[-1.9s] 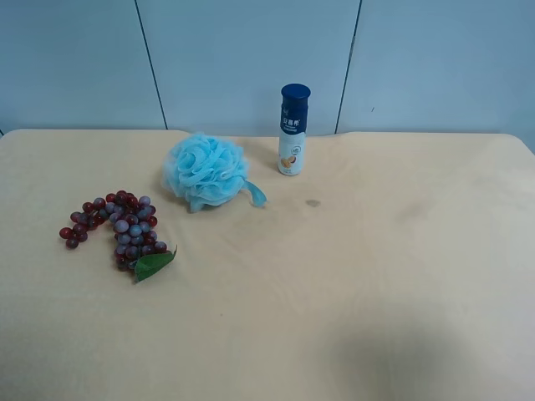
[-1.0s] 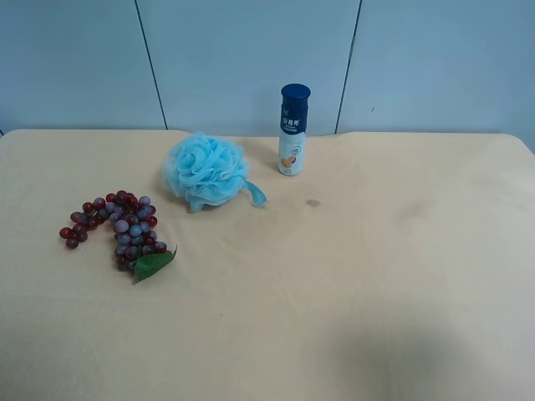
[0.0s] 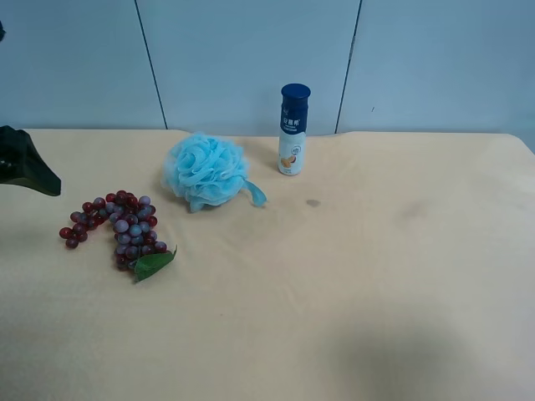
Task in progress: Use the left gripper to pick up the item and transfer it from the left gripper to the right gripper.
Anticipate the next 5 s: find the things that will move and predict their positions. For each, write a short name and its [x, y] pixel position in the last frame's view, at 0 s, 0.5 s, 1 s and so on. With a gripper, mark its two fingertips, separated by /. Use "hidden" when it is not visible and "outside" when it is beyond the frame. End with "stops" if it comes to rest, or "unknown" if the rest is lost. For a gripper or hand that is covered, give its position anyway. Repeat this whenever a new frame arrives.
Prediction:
bunch of purple grapes with green leaf: [124, 231] [124, 231] [124, 232] [126, 234] [124, 231] [114, 222] [93, 213] [91, 212] [159, 226] [192, 224] [219, 187]
left gripper: [59, 194]/[0, 219] [123, 210]/[51, 231] [163, 218]/[94, 235] [158, 232]/[115, 244] [150, 233]/[117, 238] [135, 221]/[98, 221] [110, 213]/[74, 209] [107, 213]/[73, 206] [169, 231]/[144, 217] [202, 230]/[181, 212] [227, 198]/[206, 178]

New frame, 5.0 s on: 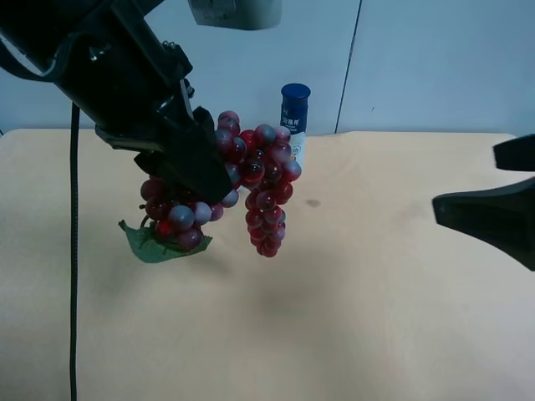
bunch of purple grapes with green leaf: [219, 187] [224, 184] [226, 184] [213, 187] [210, 187] [211, 182] [228, 206] [230, 223] [236, 226] [233, 225] [235, 220]
left gripper: [227, 198]/[206, 178] [229, 197]/[212, 176] [233, 195]/[216, 174] [229, 195]/[212, 174] [229, 194]/[212, 173] [241, 205]/[216, 155] [222, 190]/[189, 114] [165, 155]/[123, 76] [83, 128]/[31, 57] outside outside
right gripper: [433, 206]/[494, 153] [306, 226]/[345, 156] [245, 221]/[278, 159] [237, 226]/[254, 182] [237, 221]/[247, 193] [238, 218]/[245, 198] stops

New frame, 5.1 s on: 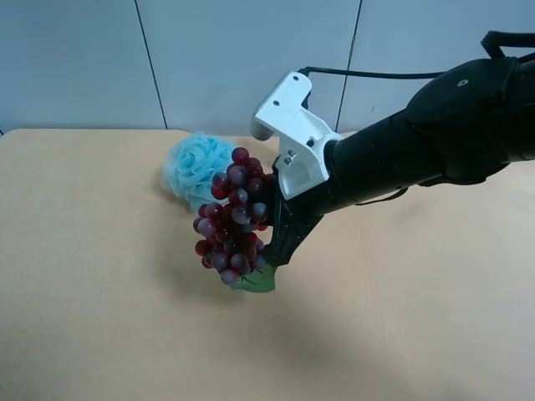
bunch of purple grapes with green leaf: [235, 220] [235, 220] [235, 220] [235, 220] [233, 222] [234, 217] [237, 212] [262, 218] [318, 226] [366, 221] [403, 208]
right gripper: [239, 216]/[247, 195] [239, 216]/[247, 195] [239, 216]/[247, 195] [239, 216]/[246, 196] [238, 217]/[246, 197] [238, 213]/[246, 193] [242, 209]/[250, 187] [268, 214]/[275, 191] [325, 221]/[332, 196] [373, 220]/[380, 195] [410, 214]/[415, 191]

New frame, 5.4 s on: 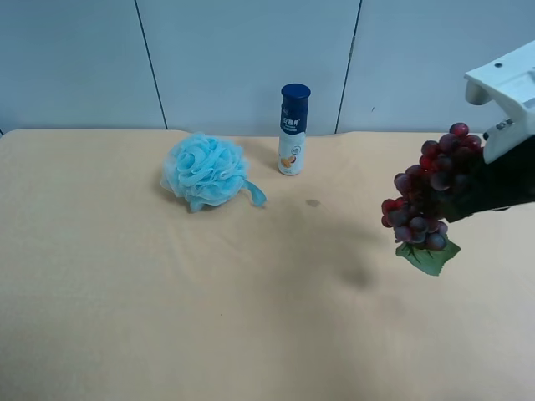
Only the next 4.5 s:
bunch of purple grapes with green leaf: [432, 198] [380, 228] [365, 237] [360, 233] [356, 220] [343, 217] stops
right gripper: [439, 209]/[443, 187] [376, 234]/[391, 223] [369, 249]/[391, 241] [382, 239]/[421, 221] [410, 224]/[468, 192] [487, 221]/[532, 180] outside outside outside outside

